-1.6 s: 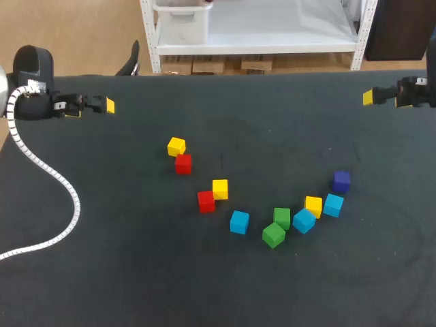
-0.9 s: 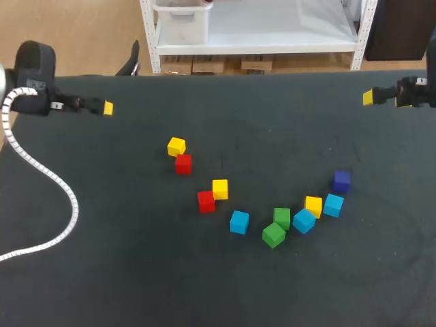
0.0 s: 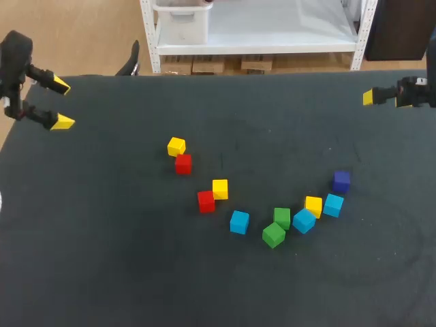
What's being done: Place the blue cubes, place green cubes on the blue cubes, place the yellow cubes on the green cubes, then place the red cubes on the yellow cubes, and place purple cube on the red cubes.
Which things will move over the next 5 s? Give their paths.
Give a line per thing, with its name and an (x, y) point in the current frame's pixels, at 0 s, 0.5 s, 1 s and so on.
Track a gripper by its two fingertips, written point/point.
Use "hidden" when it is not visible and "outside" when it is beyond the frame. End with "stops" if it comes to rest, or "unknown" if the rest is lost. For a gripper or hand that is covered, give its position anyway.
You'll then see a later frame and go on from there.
robot's left gripper: (67, 92)/(71, 122) (78, 89)/(65, 127) (91, 98)/(72, 132) (95, 95)/(77, 127) stops
robot's right gripper: (367, 102)/(397, 104) (367, 102)/(397, 104) (367, 102)/(397, 104) (367, 102)/(397, 104) (392, 130)/(416, 115) (420, 141)/(427, 110) (409, 157)/(400, 124) (380, 202)/(360, 164) (359, 249)/(338, 212) (343, 261)/(326, 225) (330, 250)/(317, 214)

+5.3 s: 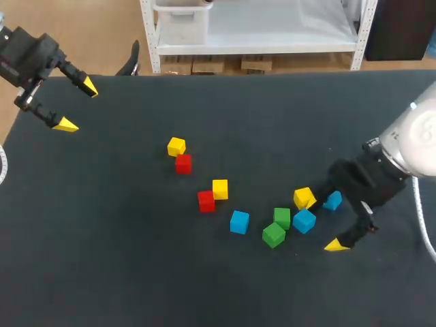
blue cube: (304, 221) (304, 221) (304, 221) (304, 221) (304, 221) (304, 221) (304, 221) (307, 221) (309, 183) (281, 158) (260, 158)
yellow cube: (304, 198) (299, 194) (296, 193) stops
robot's right gripper: (327, 248)/(310, 213) (323, 237)/(298, 205) (322, 235)/(295, 202) (324, 241)/(295, 209) (317, 229)/(297, 208) (316, 225)/(302, 212) (316, 226)/(300, 212) (314, 224)/(304, 213) (314, 189)/(310, 177) (286, 163)/(285, 152) (262, 162)/(262, 152)

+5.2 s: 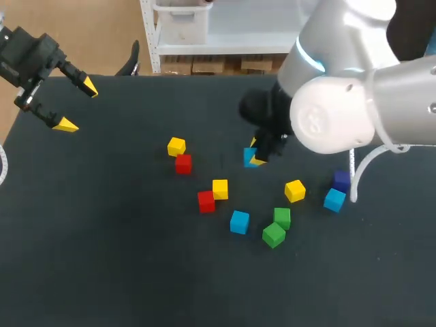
blue cube: (252, 157) (247, 161) stops
robot's right gripper: (256, 162)/(255, 151) (251, 166)/(251, 155) (248, 167)/(247, 157) (249, 167)/(248, 157) (248, 167)/(248, 157) (248, 166)/(247, 156) (248, 171)/(247, 152) (270, 160)/(266, 131) (345, 179)/(324, 149) (370, 206)/(334, 179) (365, 213)/(327, 189)

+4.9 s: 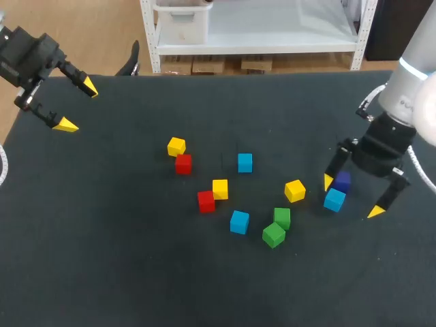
blue cube: (334, 200) (334, 200) (334, 200) (333, 200) (320, 184) (306, 172) (288, 164) (270, 156) (268, 159) (267, 162) (266, 162)
robot's right gripper: (367, 214)/(328, 189) (362, 209)/(323, 187) (347, 203)/(326, 192) (339, 201)/(326, 195) (337, 195)/(325, 186) (305, 166)/(300, 155) (280, 158)/(281, 148) (273, 161)/(274, 151) (268, 166)/(267, 155) stops

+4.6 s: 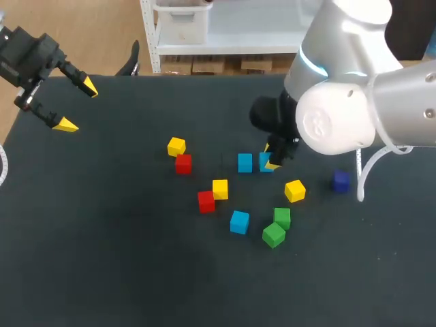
robot's left gripper: (95, 95)/(77, 127) (95, 95)/(77, 127) (95, 95)/(77, 127) (95, 95)/(77, 127) (95, 95)/(77, 127) (95, 95)/(77, 127) (95, 95)/(77, 127) (95, 95)/(77, 127) (95, 95)/(77, 127) (119, 109)/(92, 142) (164, 143)/(132, 177)
robot's right gripper: (270, 167)/(269, 156) (270, 167)/(269, 157) (269, 168)/(268, 157) (269, 168)/(268, 157) (268, 170)/(267, 156) (283, 162)/(284, 135) (334, 151)/(335, 127) (368, 156)/(365, 129) (374, 156)/(369, 129) stops

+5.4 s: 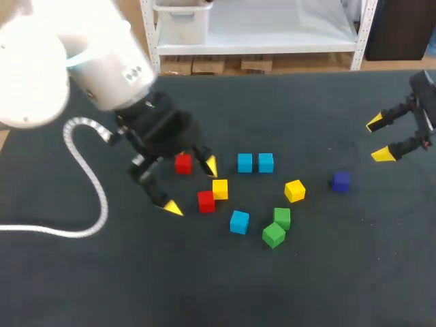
blue cube: (239, 222) (239, 222) (239, 222) (239, 222) (239, 222) (239, 222) (236, 213) (219, 177) (207, 157) (211, 159) (217, 161)
robot's left gripper: (211, 174)/(179, 209) (238, 196)/(215, 232) (241, 202)/(225, 237) (236, 201)/(224, 235) (240, 200)/(228, 234) (236, 209)/(231, 228) (237, 211)/(233, 222) (212, 169)/(209, 181) (200, 148)/(199, 159) (203, 150)/(203, 161) (217, 153)/(216, 163)

